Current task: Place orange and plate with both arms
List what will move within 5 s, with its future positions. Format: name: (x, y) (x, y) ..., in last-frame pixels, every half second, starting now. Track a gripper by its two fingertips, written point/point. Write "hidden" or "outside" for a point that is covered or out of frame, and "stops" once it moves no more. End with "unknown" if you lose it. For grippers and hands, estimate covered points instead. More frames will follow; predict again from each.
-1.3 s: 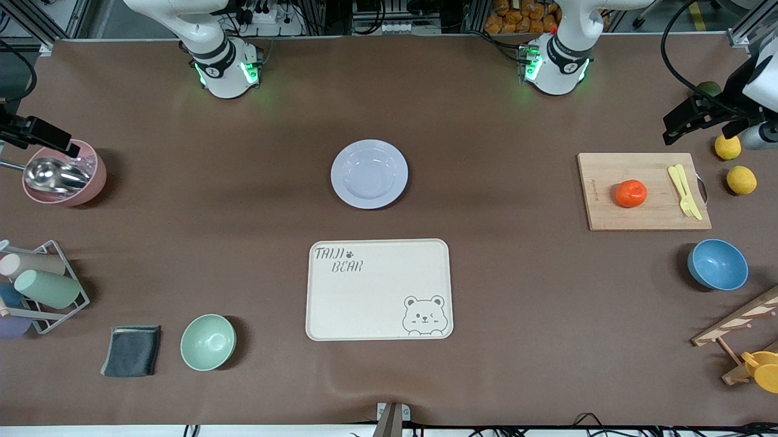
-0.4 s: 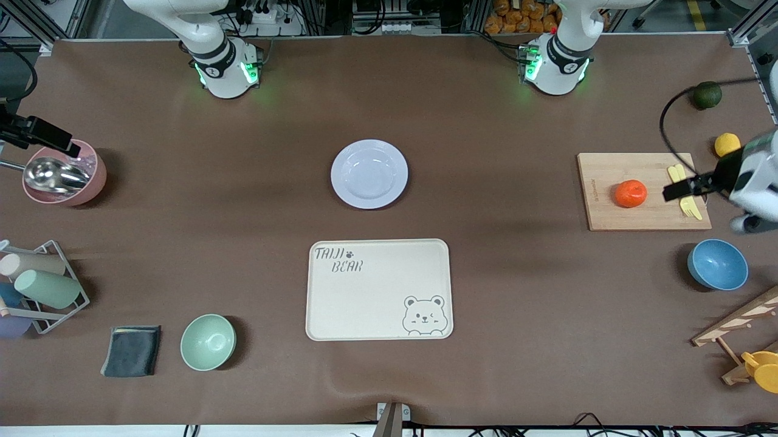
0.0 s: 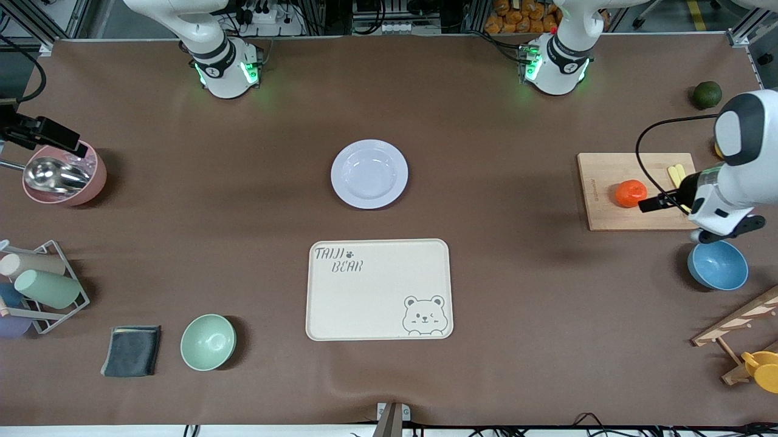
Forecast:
orange: (630, 193) (630, 193) (630, 193) (630, 193) (630, 193) (629, 194) (628, 194) (628, 194) (633, 200) (605, 209) (574, 214)
robot's left gripper: (642, 206)/(678, 195) (635, 194)/(666, 185) (623, 192)/(653, 183) (616, 196)/(646, 187) (617, 197)/(646, 189) (616, 199)/(645, 190) (616, 199)/(643, 190) (616, 199)/(640, 191) (621, 202)/(645, 195) (602, 215)/(629, 208) (504, 211)/(530, 198)

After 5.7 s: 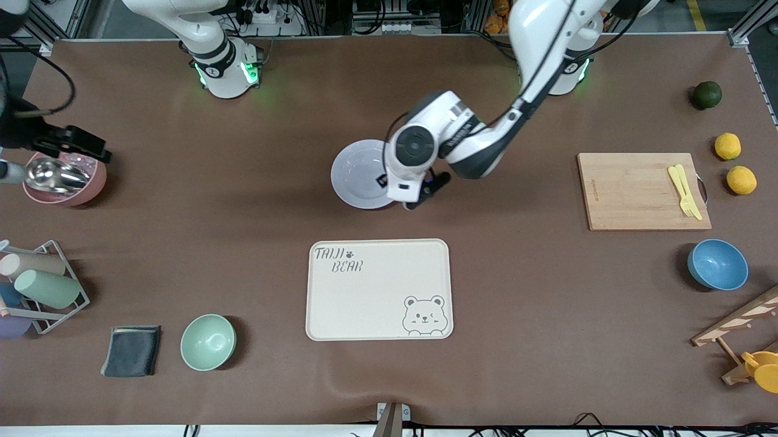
robot's left gripper: (389, 179)/(411, 162) (363, 169)/(383, 153) (366, 178)/(385, 162) (359, 176)/(378, 161) (355, 179)/(378, 162) (340, 182)/(366, 164) (390, 221)/(417, 198) (476, 270)/(507, 248) (556, 264)/(592, 242) (630, 220)/(675, 204) (681, 178)/(733, 169)
robot's right gripper: (62, 154)/(108, 158) (146, 197)/(190, 195) (176, 218)/(218, 214) (201, 207)/(236, 205) (215, 198)/(243, 197) (244, 188)/(265, 189) (274, 177)/(293, 175) (312, 166)/(332, 161) (321, 164)/(338, 157) (331, 164)/(346, 157) (332, 165)/(347, 158)

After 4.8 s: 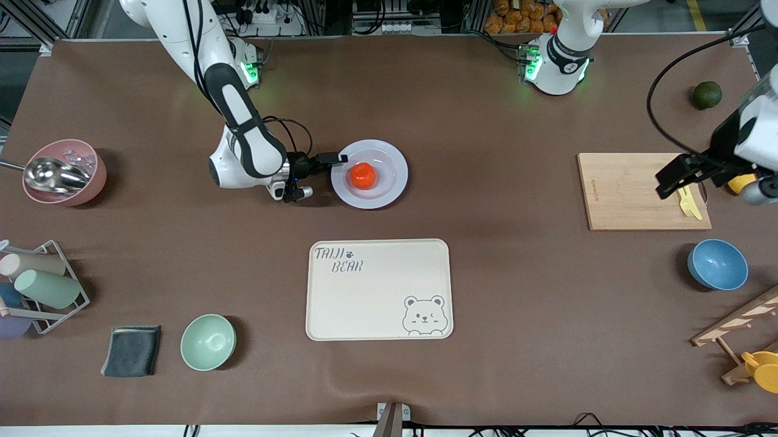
orange: (362, 176) (362, 176) (365, 176) (369, 176) (372, 176) (366, 187) (361, 199) (358, 227) (357, 263) (365, 289) (375, 302)
white plate: (370, 174) (370, 174) (372, 174) (374, 174) (376, 174) (364, 182) (355, 192) (352, 220) (352, 255) (360, 281) (370, 296)
robot's left gripper: (662, 195)/(713, 183) (681, 172)/(735, 165) (684, 163)/(738, 158) (681, 158)/(731, 154) (677, 159)/(728, 155) (665, 159)/(715, 156) (660, 160)/(712, 156) (656, 160)/(708, 156) (658, 161)/(710, 156) stops
robot's right gripper: (331, 165)/(347, 158) (332, 165)/(347, 158) (338, 163)/(351, 157) (349, 155)/(351, 154) (350, 154)/(351, 154) (337, 162)/(337, 161) (330, 168)/(331, 167) (324, 194)/(324, 193) (330, 228)/(330, 228) (339, 252)/(339, 252) (348, 268)/(348, 268)

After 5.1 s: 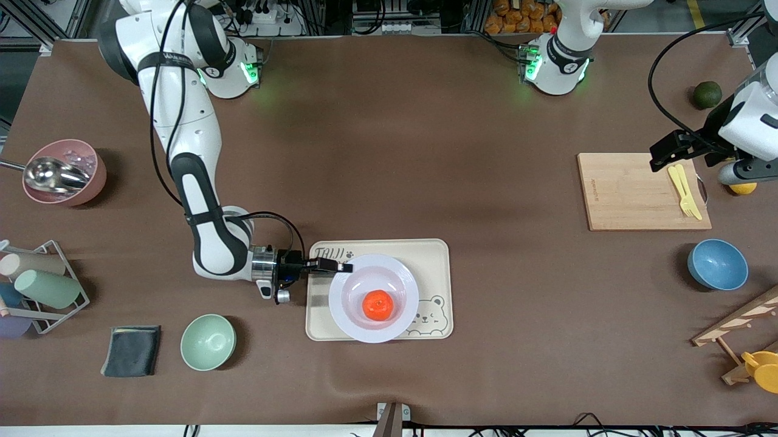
robot's left gripper: (654, 168)/(705, 162) (654, 168)/(704, 163) (654, 168)/(704, 163) (654, 170)/(704, 165) (652, 173)/(702, 168) (655, 172)/(706, 168) (662, 170)/(715, 165) (663, 168)/(715, 163) (670, 167)/(721, 160) (663, 163)/(713, 157) (655, 154)/(706, 150)
robot's right gripper: (352, 269)/(352, 268) (357, 267)/(357, 267) (358, 266)/(358, 266) (359, 266)/(362, 264) (348, 272)/(353, 267) (338, 271)/(344, 266) (313, 260)/(324, 254) (251, 254)/(268, 243) (170, 239)/(200, 224) (90, 204)/(133, 198) (47, 157)/(94, 162)

